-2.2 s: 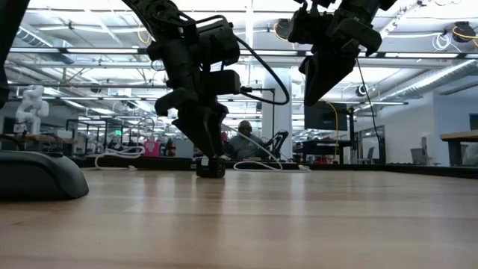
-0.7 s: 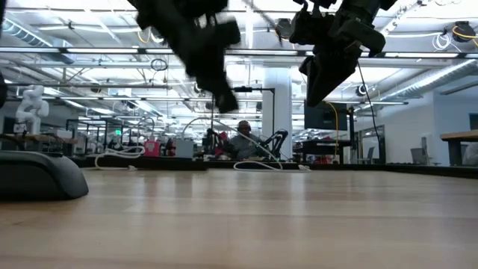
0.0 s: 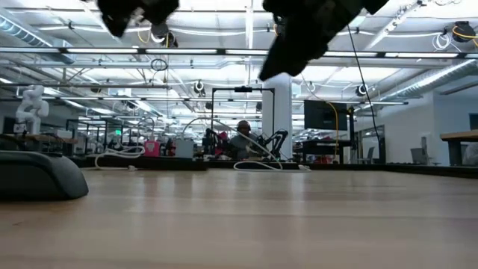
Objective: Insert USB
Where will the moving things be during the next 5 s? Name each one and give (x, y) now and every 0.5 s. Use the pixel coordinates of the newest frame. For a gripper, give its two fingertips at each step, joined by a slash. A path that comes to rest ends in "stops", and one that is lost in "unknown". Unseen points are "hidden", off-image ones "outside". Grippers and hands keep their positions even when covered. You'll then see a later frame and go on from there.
black USB wall charger: (157, 7) (75, 2) hidden hidden hidden hidden (94, 21) (102, 9) (115, 8) (124, 18) (116, 21)
robot's left gripper: (177, 12)/outside outside outside outside outside outside outside outside (8, 34)/outside outside outside
robot's right gripper: (268, 79)/(268, 79) (166, 52)/(166, 52) outside outside outside outside (115, 10)/outside (117, 4)/outside (128, 3)/outside (137, 18)/(126, 5) (138, 16)/(121, 2)

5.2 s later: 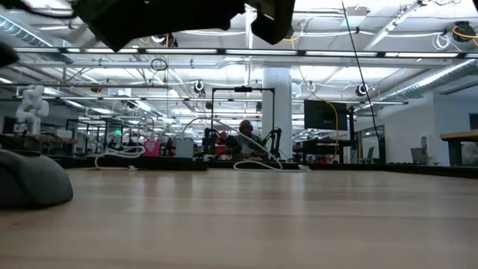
black USB wall charger: (112, 22) (103, 17) (101, 48) (130, 88) (152, 119) (158, 125) (138, 124) (113, 123) (88, 119) (62, 115) (56, 116)
black power strip: (30, 179) (30, 179) (57, 176) (80, 175) (85, 175) (87, 175) (84, 175) (80, 175) (71, 177) (62, 178) (59, 178)
robot's left gripper: outside outside outside outside outside outside outside outside outside outside (1, 132)/(0, 132)
robot's right gripper: (132, 25)/(114, 11) (123, 19)/(105, 7) (123, 46)/(104, 32) (143, 90)/(120, 75) (173, 136)/(150, 123) (176, 143)/(154, 130) (152, 135)/(121, 114) (140, 128)/(112, 106) (167, 100)/(148, 85) (140, 84)/(139, 84) (68, 47)/(68, 47)

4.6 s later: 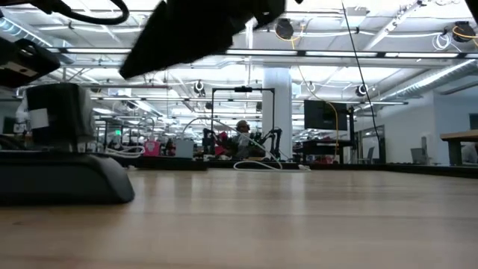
black USB wall charger: (59, 114) (56, 116) (57, 119) (59, 122) (63, 122) (63, 121) (62, 121) (63, 122) (70, 126) (81, 126) (67, 126)
robot's left gripper: outside (9, 122)/(9, 122) (25, 27)/(24, 27) outside outside outside outside outside outside outside outside
robot's right gripper: (132, 77)/(132, 77) (62, 46)/(62, 47) (39, 77)/(39, 77) (52, 96)/(52, 96) (59, 83)/(59, 83) (70, 91)/(70, 91) (65, 66)/(65, 66) (67, 101)/(67, 101) (84, 142)/(84, 142) (86, 129)/(87, 129) (126, 73)/(129, 75)

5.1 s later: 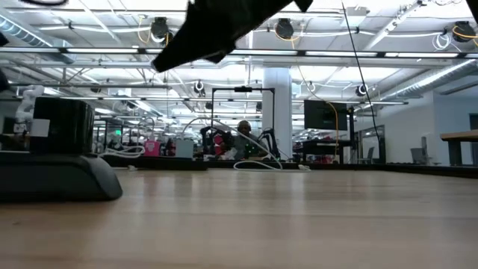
white USB cable: hidden hidden (138, 174) (145, 174) (149, 174) (150, 174) (156, 173) (175, 167) (201, 151) (218, 128) (221, 123)
robot's left gripper: (7, 84)/(7, 84) outside (46, 178)/(46, 178) (133, 154)/(133, 154) (65, 155)/(65, 155) (55, 152)/(59, 158) (45, 178)/(48, 180) (83, 160)/(83, 160) (136, 106)/(136, 106) (179, 57)/(179, 57) (182, 49)/(182, 49)
robot's right gripper: (148, 65)/(150, 67) (203, 95)/(201, 96) (219, 106)/(216, 106) (240, 116)/(236, 116) (242, 112)/(237, 115) (243, 113)/(238, 115) (248, 115)/(242, 117) (268, 105)/(263, 107) (269, 85)/(269, 85) (198, 40)/(202, 45) (176, 60)/(188, 68)

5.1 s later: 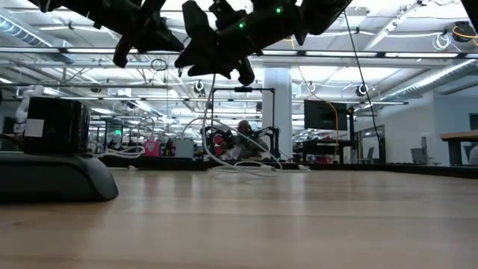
white USB cable: (221, 123) (220, 123) (229, 117) (230, 115) (228, 116) (229, 117) (229, 117) (230, 117) (230, 116) (228, 115) (226, 114)
robot's left gripper: (182, 48)/(182, 48) (185, 44)/(185, 44) (181, 13)/(181, 12) outside outside outside (196, 2)/outside outside outside outside outside
robot's right gripper: (176, 63)/(188, 71) (176, 66)/(177, 67) (183, 43)/(183, 43) (186, 21)/(186, 21) (185, 0)/(185, 0) outside outside outside (190, 4)/(190, 4) (194, 18)/(194, 18) (224, 19)/(223, 27)

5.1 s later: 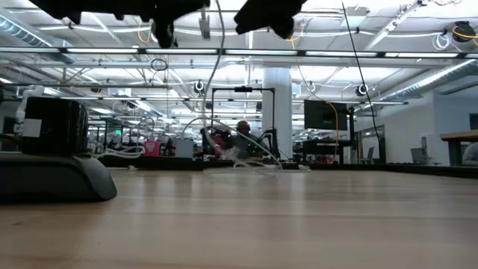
white USB cable: (226, 114) (223, 114) (220, 115) (212, 113) (203, 110) (174, 113) (142, 123) (139, 126) (135, 127) (124, 126) (116, 136)
robot's left gripper: outside (206, 16)/(206, 16) (206, 5)/(206, 5) outside (140, 5)/outside outside outside outside outside outside outside
robot's right gripper: (234, 21)/(234, 30) (201, 18)/(214, 24) (195, 28)/(196, 28) (189, 15)/(189, 15) outside outside outside (79, 21)/(79, 21) (78, 25)/(78, 25) (52, 7)/(52, 7) (38, 40)/(38, 40)

